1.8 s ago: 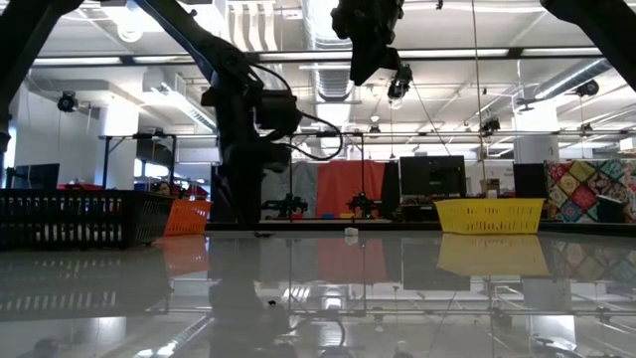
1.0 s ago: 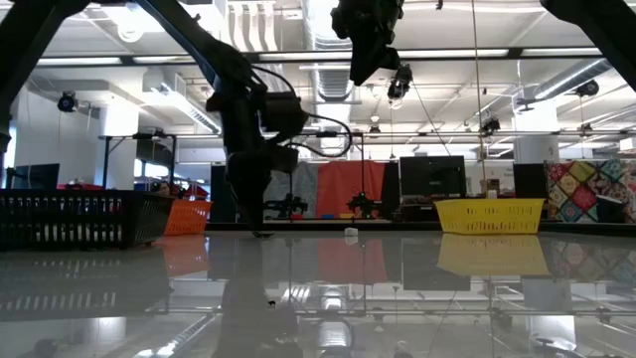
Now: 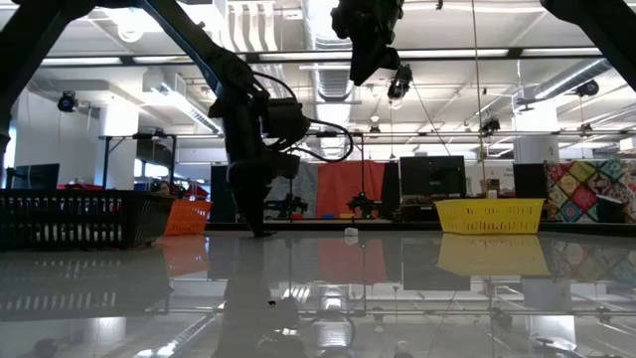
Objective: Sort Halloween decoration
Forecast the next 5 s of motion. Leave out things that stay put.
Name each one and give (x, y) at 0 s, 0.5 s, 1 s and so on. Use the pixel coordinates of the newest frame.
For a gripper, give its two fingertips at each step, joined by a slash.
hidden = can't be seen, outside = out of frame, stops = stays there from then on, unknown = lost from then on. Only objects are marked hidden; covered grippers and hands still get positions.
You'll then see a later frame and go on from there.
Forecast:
small black spider decoration: (264, 234) (256, 228) (224, 213) (177, 175) (167, 183) hidden hidden hidden hidden hidden hidden
robot's left gripper: (256, 243)/(256, 243) (249, 229)/(249, 229) (229, 208)/(229, 208) (177, 171)/(177, 171) (163, 174)/(163, 174) (137, 162)/(139, 159) (95, 124)/(93, 118) outside outside outside outside
robot's right gripper: (354, 80)/(357, 85) (354, 80)/(357, 85) (354, 81)/(357, 85) (355, 81)/(357, 85) (355, 81)/(356, 85) (360, 82)/(361, 85) (369, 74)/(371, 78) (377, 50)/(380, 55) (371, 28)/(375, 35) (371, 4)/(375, 13) (371, 2)/(376, 11)

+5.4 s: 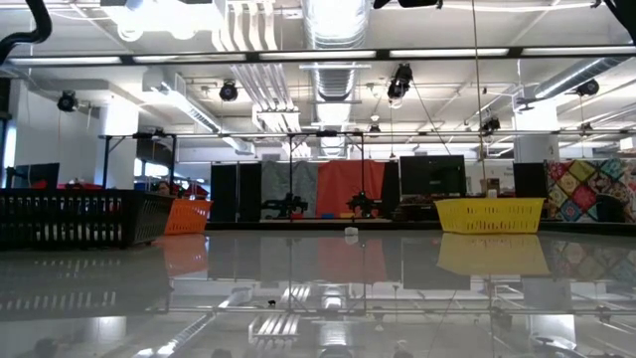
white ghost decoration: hidden hidden hidden (90, 67) (170, 81) (130, 114) (95, 138) hidden hidden hidden hidden
robot's left gripper: outside outside outside (75, 71)/(75, 71) (169, 81)/(169, 81) (133, 126)/(133, 126) (96, 140)/(95, 138) (94, 145)/(86, 136) outside outside outside
robot's right gripper: outside/(377, 7) outside/(377, 6) outside/(377, 6) outside outside/(341, 7) (304, 18)/(305, 26) (306, 20)/(306, 28) (315, 24)/(315, 32) (315, 24)/(315, 32) (313, 23)/(316, 32) (312, 7)/(315, 17)

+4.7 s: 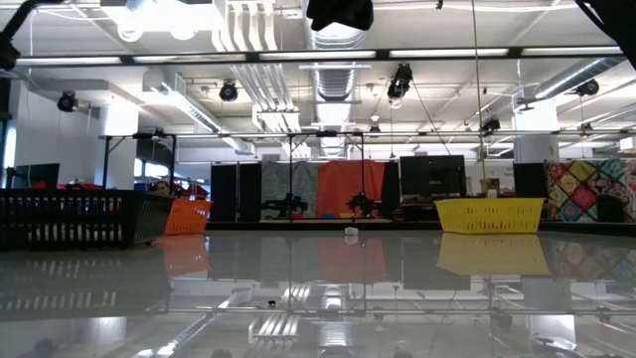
robot's right gripper: (313, 19)/(316, 29) outside/(315, 11) outside/(315, 7) outside/(316, 7) outside/(317, 8) outside outside outside outside outside outside

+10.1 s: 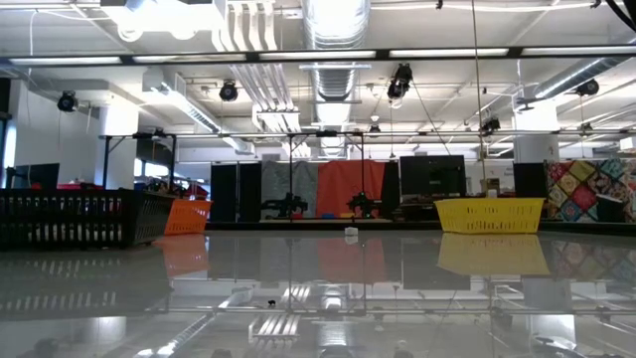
robot's left gripper: outside outside (158, 1)/outside (185, 42)/(184, 41) (193, 63)/(192, 63) (193, 77)/(193, 76) (195, 83)/(195, 83) (195, 84)/(195, 84) (192, 91)/(192, 91) (192, 93)/(193, 92) (187, 95)/(188, 95)
robot's right gripper: outside (366, 52)/(366, 52) (380, 95)/(380, 95) (408, 130)/(408, 130) (455, 171)/(456, 171) (461, 199)/(461, 199) (456, 202)/(458, 202) (441, 196)/(446, 195) (377, 182)/(383, 184) (352, 181)/(361, 184) (349, 212)/(361, 214)

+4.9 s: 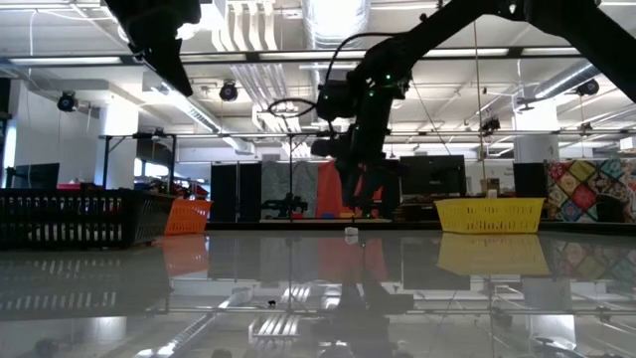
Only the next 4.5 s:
white ghost decoration: (351, 232) (351, 232) (343, 225) (329, 214) (270, 186) (221, 149) (188, 139) (163, 151) (143, 154) hidden
robot's right gripper: (348, 205)/(359, 207) (347, 228)/(362, 230) (347, 240)/(356, 241) (345, 229)/(346, 230) (272, 184)/(272, 184) (221, 141)/(221, 141) (187, 130)/(187, 130) (164, 140)/(164, 140) (147, 158)/(148, 158) (139, 139)/(148, 155)

